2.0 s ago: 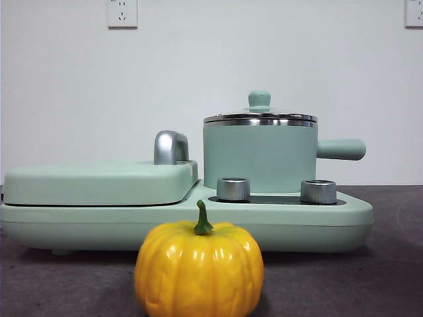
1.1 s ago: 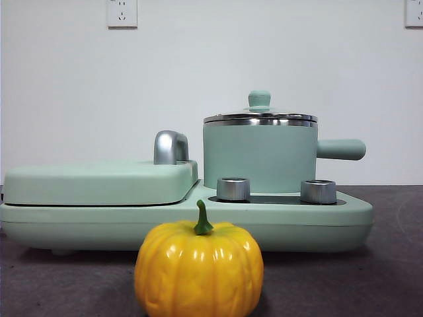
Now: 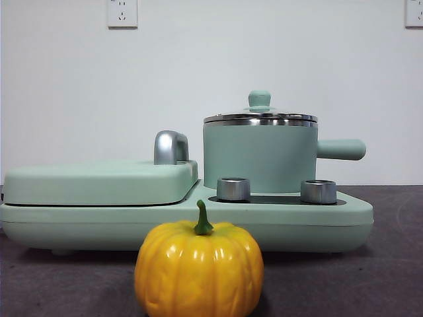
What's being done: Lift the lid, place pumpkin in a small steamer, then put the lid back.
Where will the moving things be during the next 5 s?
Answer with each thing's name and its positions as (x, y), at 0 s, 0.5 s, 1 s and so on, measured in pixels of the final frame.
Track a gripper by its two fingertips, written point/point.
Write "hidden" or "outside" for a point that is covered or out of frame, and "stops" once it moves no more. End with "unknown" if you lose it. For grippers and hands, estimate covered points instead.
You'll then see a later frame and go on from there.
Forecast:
glass lid with green knob: (260, 112) (260, 112) (260, 112) (260, 112) (260, 112) (260, 112) (260, 112) (260, 112) (260, 112) (260, 110) (257, 101)
left gripper: outside (1, 34)/(22, 19) (40, 35)/(65, 19) (107, 25)/(129, 10) (186, 43)/(208, 30) (238, 60)/(263, 49) (254, 85)/(280, 74) (253, 101)/(278, 92) (252, 107)/(278, 102) (259, 104)/(275, 101) (256, 95)/(272, 91)
right gripper: outside outside (406, 32)/(422, 38) (399, 27)/(422, 32) (394, 21)/(420, 26) stops

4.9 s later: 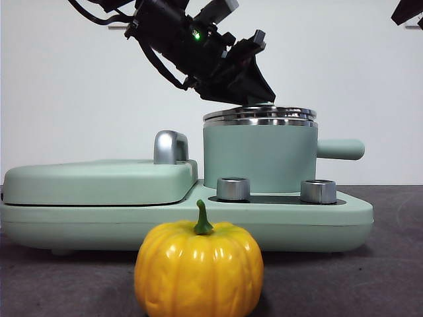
glass lid with green knob: (259, 108) (231, 59) (153, 44) (84, 43) (30, 28) (27, 26) (27, 26) (27, 26) (27, 26) (27, 26) (28, 30)
small yellow pumpkin: (199, 268) (199, 268) (199, 268) (199, 268) (199, 268) (199, 268) (199, 268) (199, 268) (207, 264) (231, 250) (299, 132)
left gripper: (258, 102)/(274, 99) (229, 46)/(246, 41) (155, 26)/(171, 25) (84, 25)/(101, 23) (26, 5)/(42, 3) (24, 3)/(40, 1) (24, 3)/(40, 1) (24, 3)/(40, 1) (24, 3)/(40, 1) (24, 3)/(40, 1) (26, 9)/(43, 6)
right gripper: (394, 22)/(421, 26) (393, 21)/(421, 26) (389, 19)/(416, 28) (381, 21)/(402, 34) (340, 49)/(354, 65) (259, 107)/(273, 118) (214, 179)/(212, 190) (205, 217)/(191, 232) (217, 235)/(195, 255) (252, 228)/(224, 252) (344, 109)/(284, 117)

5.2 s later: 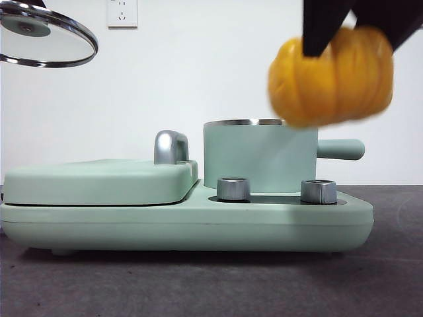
glass lid with green knob: (29, 32) (32, 38) (33, 35) (33, 35) (34, 34) (34, 34) (34, 34) (34, 35) (35, 34) (43, 32) (60, 25)
small yellow pumpkin: (330, 75) (335, 34) (308, 46) (280, 84) (272, 125) hidden hidden hidden hidden hidden hidden
left gripper: (28, 11)/(45, 8) (31, 18)/(49, 15) (32, 17)/(50, 13) (33, 16)/(50, 13) (33, 15)/(50, 12) (33, 15)/(50, 12) (33, 15)/(50, 12) (33, 16)/(50, 12) (35, 15)/(52, 11) (42, 10)/(59, 7) (61, 4)/(79, 2)
right gripper: (387, 53)/(311, 54) (381, 22)/(310, 15) (341, 41)/(284, 36) (308, 81)/(258, 78) (296, 125)/(250, 125) (280, 145)/(240, 142) (271, 153)/(230, 150) (267, 109)/(230, 104) (268, 60)/(235, 51) (298, 55)/(262, 43) (357, 61)/(316, 48)

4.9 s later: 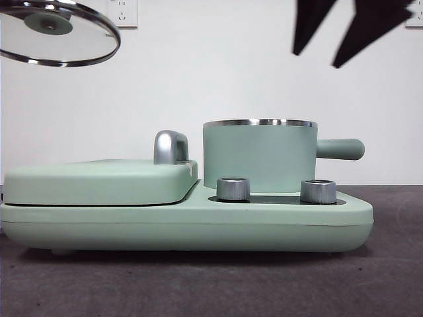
glass lid with green knob: (50, 30) (91, 20) (155, 44) (204, 71) (240, 85) (257, 99) (259, 102) (260, 111) stops
left gripper: (50, 7)/(68, 3) (94, 3)/(111, 3) (156, 26)/(172, 23) (203, 58)/(219, 53) (239, 75)/(254, 70) (255, 90)/(271, 86) (258, 92)/(274, 89) (260, 103)/(276, 101) (260, 104)/(276, 101) (258, 106)/(275, 102) (227, 78)/(252, 68)
right gripper: (336, 66)/(296, 54) (400, 46)/(362, 33) (422, 24)/(403, 11) outside outside outside outside outside outside outside outside

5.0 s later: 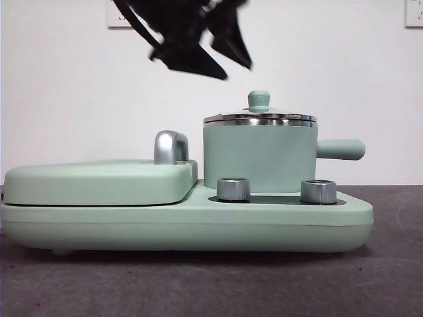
left gripper: (226, 77)/(251, 67) (162, 71)/(188, 54) (84, 76)/(114, 56) (2, 57)/(31, 33) outside outside outside outside outside outside outside
right gripper: outside (422, 25)/(401, 9) (422, 22)/(397, 5) (419, 47)/(375, 30) (408, 42)/(392, 36) (399, 35)/(392, 32) stops

